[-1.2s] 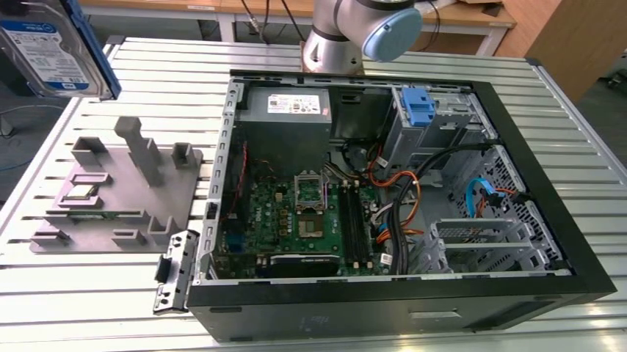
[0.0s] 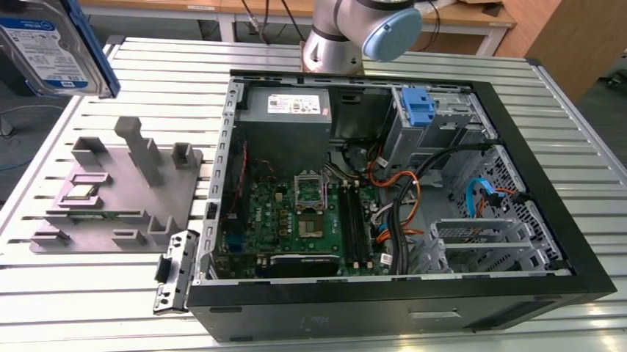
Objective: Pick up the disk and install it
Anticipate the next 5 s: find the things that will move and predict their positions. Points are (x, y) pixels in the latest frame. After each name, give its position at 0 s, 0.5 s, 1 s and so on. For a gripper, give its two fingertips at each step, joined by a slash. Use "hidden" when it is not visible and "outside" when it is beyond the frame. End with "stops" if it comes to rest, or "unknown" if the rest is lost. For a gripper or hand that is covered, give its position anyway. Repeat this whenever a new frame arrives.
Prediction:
hard disk in blue caddy: (50, 44) (48, 40) (46, 37) (43, 33) (41, 30) (39, 25) (39, 25) (39, 24) (41, 24) stops
gripper: (28, 4)/(17, 16) outside/(14, 12) outside/(9, 4) outside outside outside outside outside outside outside outside

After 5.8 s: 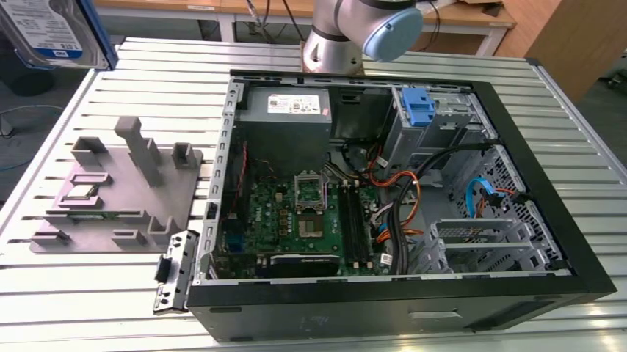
hard disk in blue caddy: (50, 24) (53, 24) (57, 24) (60, 24) (63, 24) (66, 25) (68, 25) (71, 25) (73, 25) (76, 25) (79, 25)

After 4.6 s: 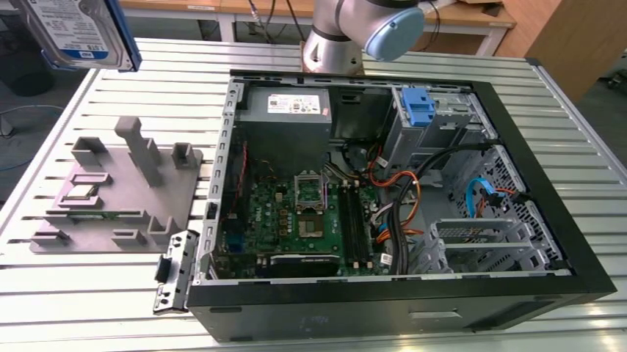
hard disk in blue caddy: (76, 25) (79, 25) (82, 25) (84, 25) (87, 25) (89, 25) (91, 25) (92, 25) (94, 25) (95, 25) (99, 26)

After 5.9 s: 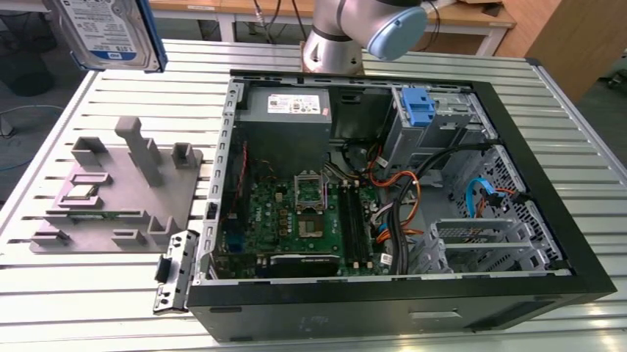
hard disk in blue caddy: (106, 26) (110, 26) (111, 26) (110, 25) (110, 24) (111, 23) (112, 23) (114, 23) (116, 23) (121, 23) (126, 23)

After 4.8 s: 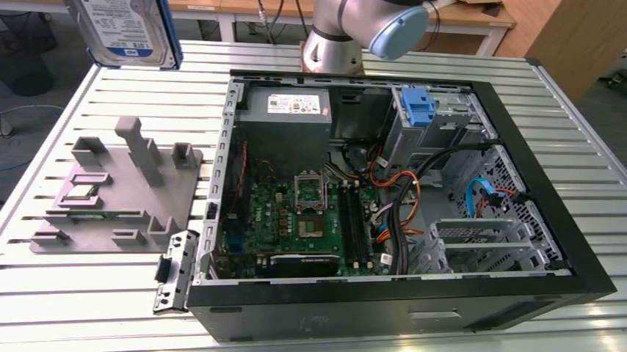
hard disk in blue caddy: (123, 23) (130, 23) (136, 23) (141, 23) (146, 23) (152, 23) (157, 24) (163, 24) (168, 24) (173, 24) (178, 24)

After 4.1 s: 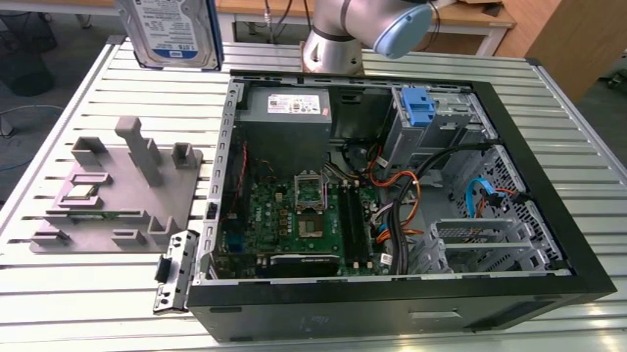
hard disk in blue caddy: (169, 24) (174, 24) (179, 24) (184, 24) (189, 24) (194, 24) (199, 24) (204, 24) (208, 24) (213, 24) (214, 24)

